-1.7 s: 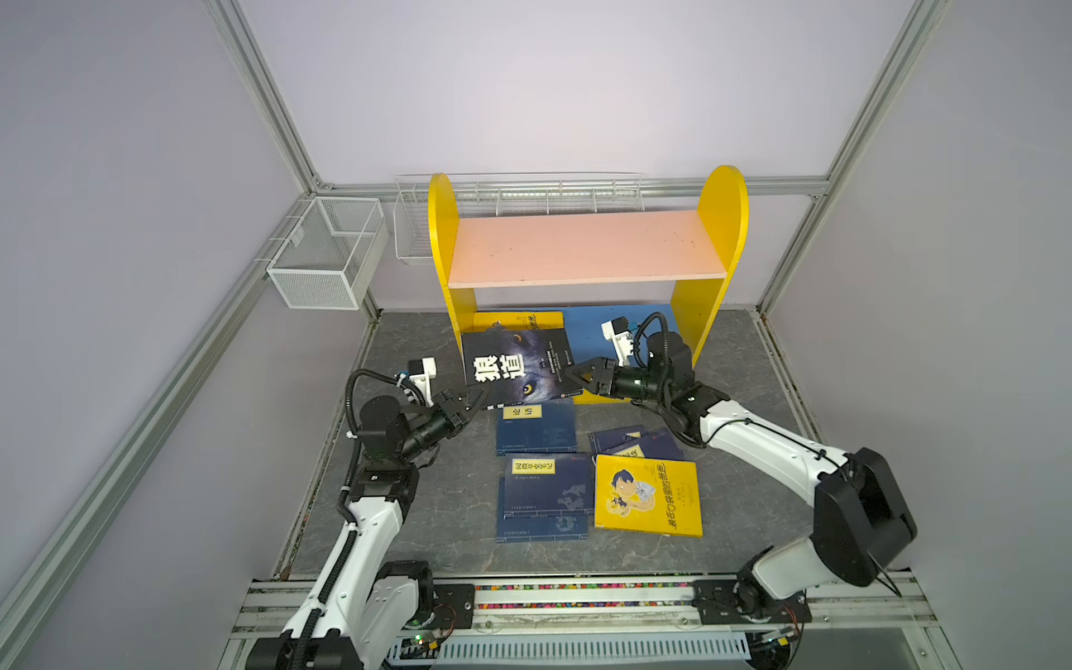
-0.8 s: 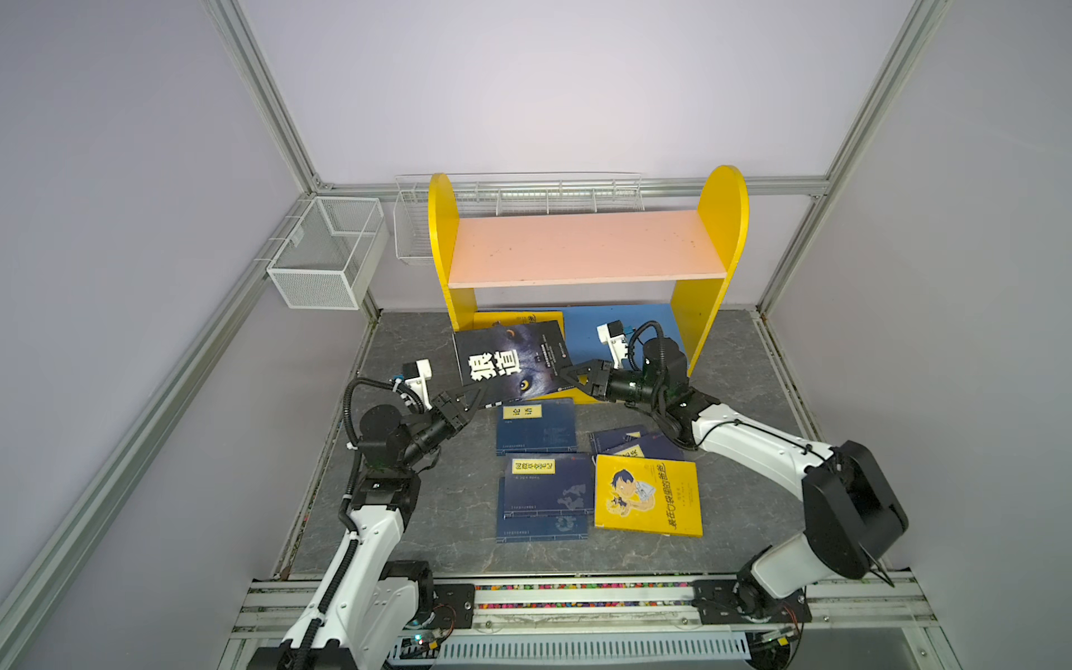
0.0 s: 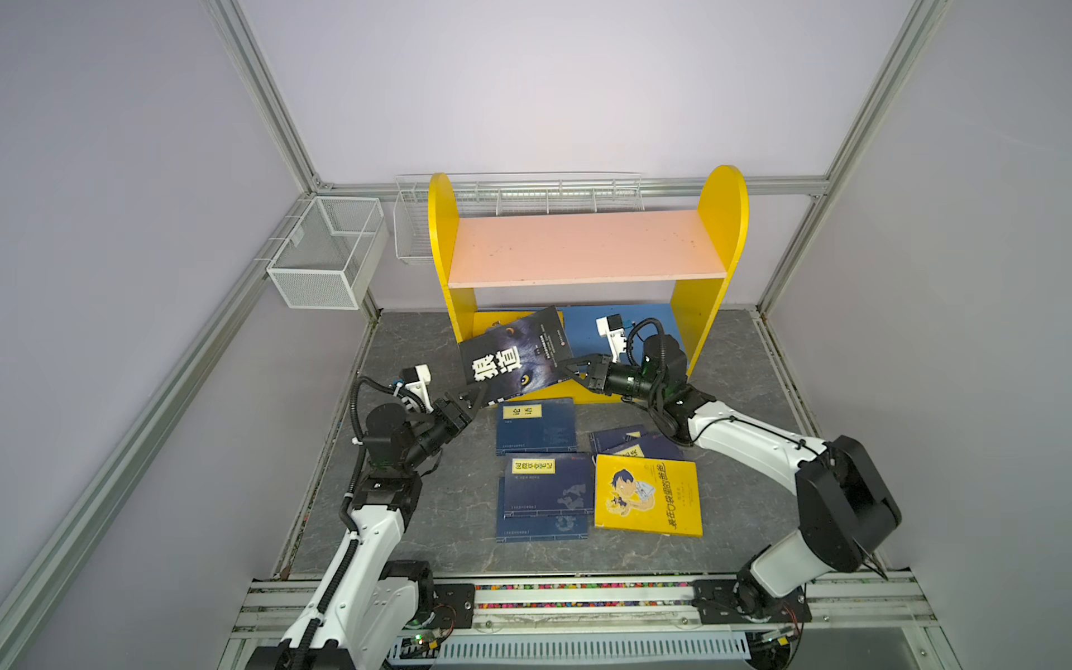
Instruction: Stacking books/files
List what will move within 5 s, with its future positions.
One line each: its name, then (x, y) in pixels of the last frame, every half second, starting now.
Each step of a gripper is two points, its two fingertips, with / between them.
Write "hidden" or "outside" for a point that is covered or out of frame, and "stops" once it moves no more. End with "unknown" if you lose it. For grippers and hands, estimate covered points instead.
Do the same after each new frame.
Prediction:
black book with wolf cover: (516, 357) (528, 332) (520, 322) (517, 326) stops
robot's left gripper: (477, 395)/(485, 386) (445, 423)/(461, 404) (441, 436)/(459, 416) (441, 438)/(459, 418) (442, 439)/(460, 419) (444, 440)/(462, 420) (445, 440)/(462, 420) (445, 440)/(463, 420) (453, 437)/(471, 418) (514, 414)/(538, 412) (571, 444)/(594, 460)
robot's right gripper: (559, 364)/(561, 365) (584, 341)/(586, 343) (549, 332)/(551, 334) (546, 331)/(551, 335) (527, 336)/(554, 342) (537, 355)/(571, 356) (539, 357)/(569, 356) (537, 352)/(566, 351) (544, 356)/(577, 353) (653, 449)/(695, 457) (668, 517)/(707, 529)

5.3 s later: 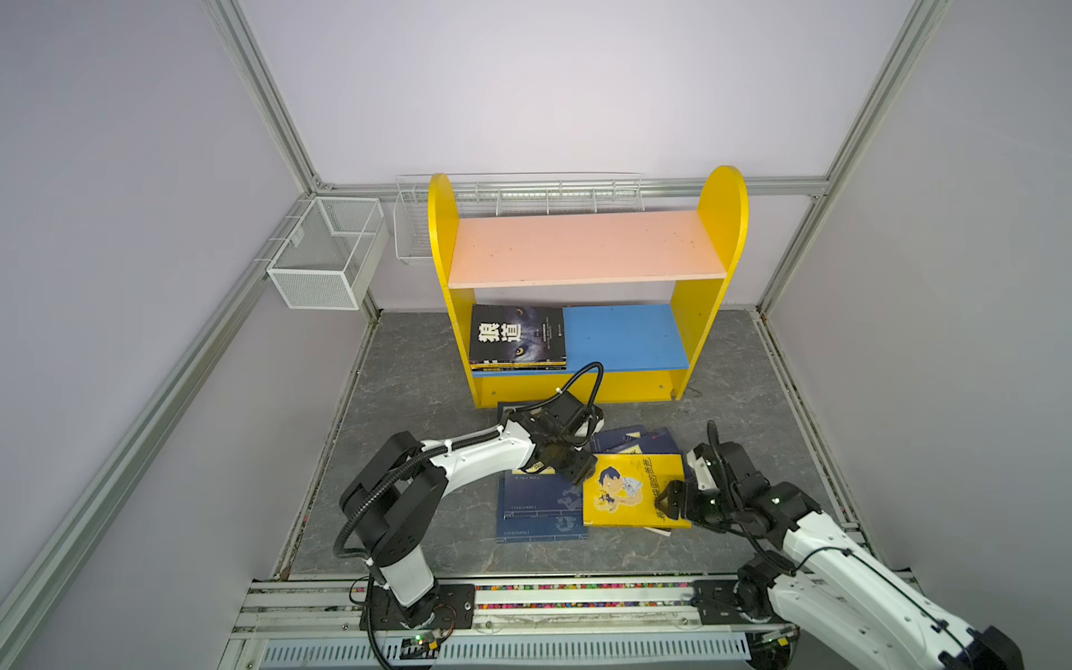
yellow book with cartoon cover: (637, 491) (625, 471) (613, 452) (588, 394) (548, 342) (524, 327) stops
robot's left gripper: (571, 457)/(592, 474) (566, 456)/(582, 468) (552, 441)/(573, 452) (449, 418)/(474, 402) (431, 440)/(454, 419) stops
robot's right gripper: (657, 503)/(688, 513) (640, 480)/(659, 485) (639, 452)/(643, 453) (624, 394)/(627, 394) (575, 340)/(578, 341) (554, 319)/(557, 320) (547, 324)/(550, 326) (533, 327)/(554, 335) (538, 344)/(573, 343) (546, 360)/(578, 348) (543, 372)/(569, 358)

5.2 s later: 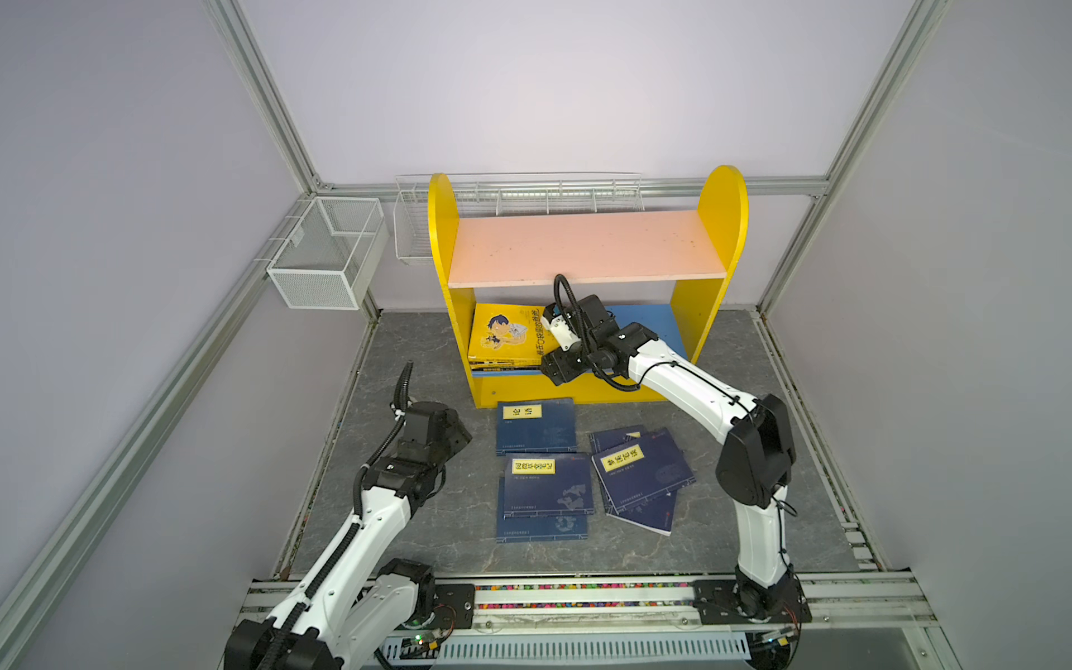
navy book with yellow label: (548, 484) (548, 484) (548, 484) (548, 484) (548, 484) (548, 484) (546, 477) (549, 454) (577, 405) (586, 385) (596, 376)
robot's left gripper: (435, 443)/(459, 423) (434, 443)/(459, 424) (434, 443)/(460, 424) (443, 439)/(470, 424) (486, 450)/(515, 447) (494, 467)/(519, 467) (505, 469)/(515, 469) (505, 459)/(520, 458) (510, 434)/(532, 422) (529, 415)/(542, 406) (524, 408)/(541, 400)
robot's right gripper: (543, 369)/(568, 354) (547, 363)/(567, 349) (546, 362)/(567, 349) (581, 374)/(613, 359) (566, 498)/(587, 480) (571, 496)/(594, 486) (565, 482)/(584, 474) (568, 448)/(571, 447) (606, 400)/(608, 400) (606, 390)/(608, 389) (622, 380)/(623, 380)

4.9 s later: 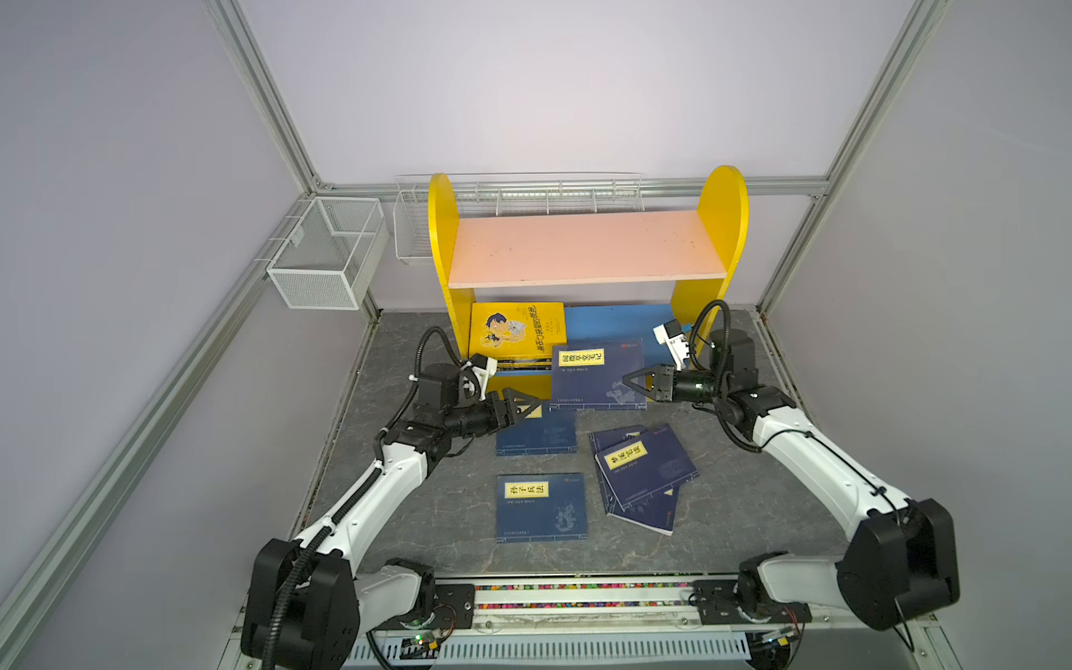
navy book with yellow label: (600, 374) (587, 383) (584, 362) (585, 343) (592, 336) (609, 332) (638, 321) (636, 320) (641, 318) (628, 314) (616, 320)
robot's left gripper: (521, 411)/(538, 403) (542, 408)/(555, 403) (555, 398)/(556, 397) (548, 362)/(550, 362) (561, 364)/(563, 363) (566, 364)/(567, 363) (550, 367)/(565, 363) (536, 373)/(554, 369) stops
robot's right gripper: (623, 380)/(624, 380) (611, 386)/(612, 386) (615, 385)/(628, 387) (614, 391)/(629, 393) (597, 363)/(608, 366) (607, 355)/(610, 356) (643, 338)/(645, 339) (636, 335)/(638, 337) (645, 336)/(648, 339) (629, 320)/(631, 322) (619, 333)/(620, 336)

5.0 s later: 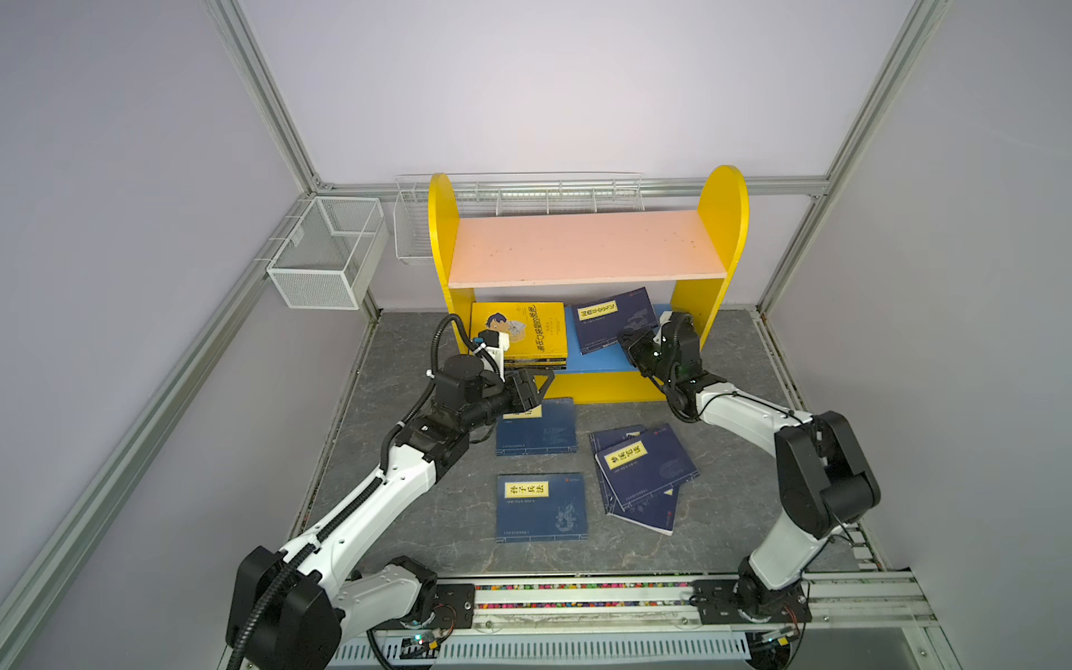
navy book with yellow label: (615, 320) (615, 301) (606, 310) (620, 324) (638, 339) stops
robot's left gripper: (533, 378)/(552, 375) (533, 378)/(552, 375) (531, 383)/(551, 380) (531, 383)/(551, 380) (531, 383)/(551, 380) (532, 383)/(551, 380) (533, 385)/(552, 382) (531, 384)/(551, 381) (530, 385)/(550, 383) (574, 420)/(594, 429) (602, 444)/(618, 457)
robot's right gripper: (619, 334)/(620, 336) (618, 311)/(618, 313) (611, 322)/(612, 324) (623, 335)/(624, 338) (643, 355)/(645, 360) (652, 354)/(667, 378) (642, 377)/(651, 382) (635, 377)/(642, 381) (638, 371)/(646, 376) (662, 439)/(682, 450) (673, 473)/(690, 487)

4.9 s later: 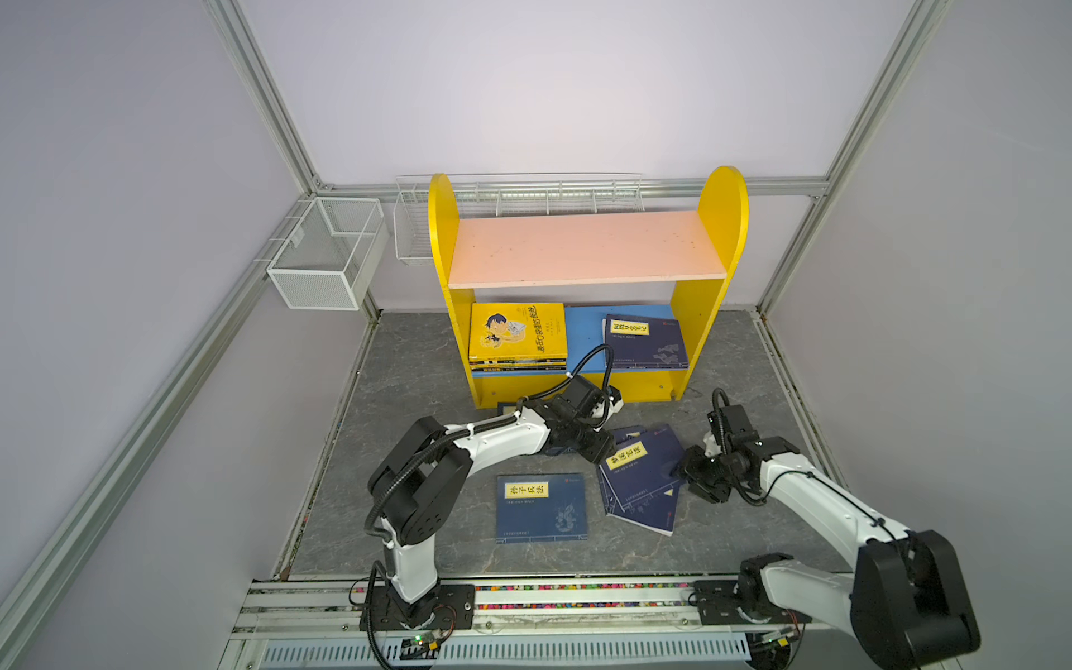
navy book with yellow label: (647, 466) (644, 459) (641, 452) (647, 439) (655, 399) (652, 360) (633, 344) (623, 341) (631, 324) (640, 327) (648, 327)
robot's left gripper: (599, 439)/(616, 452) (606, 451)/(617, 460) (606, 451)/(617, 459) (602, 444)/(614, 454) (571, 373)/(603, 380) (562, 371)/(590, 369) (576, 372)/(598, 371) (590, 365)/(594, 365) (599, 337)/(601, 337) (609, 347)/(611, 347) (624, 341)/(626, 341)
robot's right gripper: (672, 474)/(690, 488) (678, 462)/(693, 475) (670, 432)/(680, 441) (656, 441)/(658, 442) (675, 396)/(677, 397) (673, 364)/(674, 366) (648, 345)/(649, 346) (636, 348)/(637, 349) (651, 359)/(662, 368) (695, 377)/(711, 388) (694, 385)/(711, 395)

